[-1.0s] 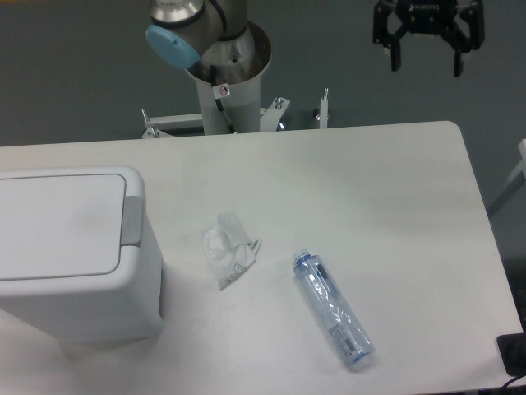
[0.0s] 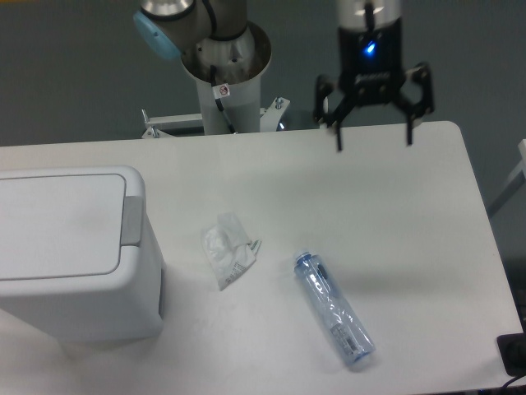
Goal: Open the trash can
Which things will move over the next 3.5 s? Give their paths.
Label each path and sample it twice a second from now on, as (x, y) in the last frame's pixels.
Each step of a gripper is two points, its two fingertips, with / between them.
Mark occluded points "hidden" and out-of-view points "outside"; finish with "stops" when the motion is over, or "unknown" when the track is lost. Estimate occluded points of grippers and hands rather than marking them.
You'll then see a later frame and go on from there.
gripper: (409, 139)/(346, 145) (284, 215)/(222, 224) (216, 234)/(154, 235) (204, 232)/(144, 232) (195, 227)/(136, 226) (195, 228)/(136, 227) (195, 228)/(135, 227) (327, 191)/(257, 209)

